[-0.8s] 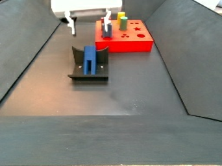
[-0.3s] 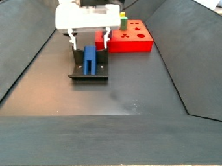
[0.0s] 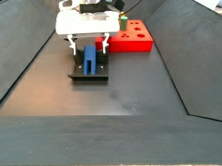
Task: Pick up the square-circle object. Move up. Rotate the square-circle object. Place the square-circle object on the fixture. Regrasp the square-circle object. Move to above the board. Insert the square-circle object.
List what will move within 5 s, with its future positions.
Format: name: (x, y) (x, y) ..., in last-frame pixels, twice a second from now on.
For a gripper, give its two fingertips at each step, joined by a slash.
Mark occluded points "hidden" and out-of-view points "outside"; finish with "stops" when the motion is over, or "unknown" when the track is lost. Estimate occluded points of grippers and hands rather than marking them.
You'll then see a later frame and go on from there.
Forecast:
blue two-pronged square-circle peg: (90, 60) (91, 60) (86, 46) (81, 31) (78, 14) hidden hidden hidden hidden hidden hidden
gripper: (78, 56)/(103, 54) (84, 58)/(99, 57) (81, 48)/(93, 48) (75, 30)/(88, 29) (70, 6)/(85, 5) outside outside outside outside outside outside

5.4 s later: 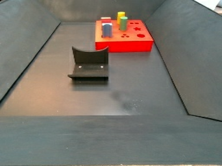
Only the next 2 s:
blue two-pronged square-circle peg: hidden (136, 1) (139, 5) (139, 9) (137, 11)
gripper: outside outside (135, 2)/(143, 2) (133, 10)/(140, 9) (132, 10)/(140, 9)

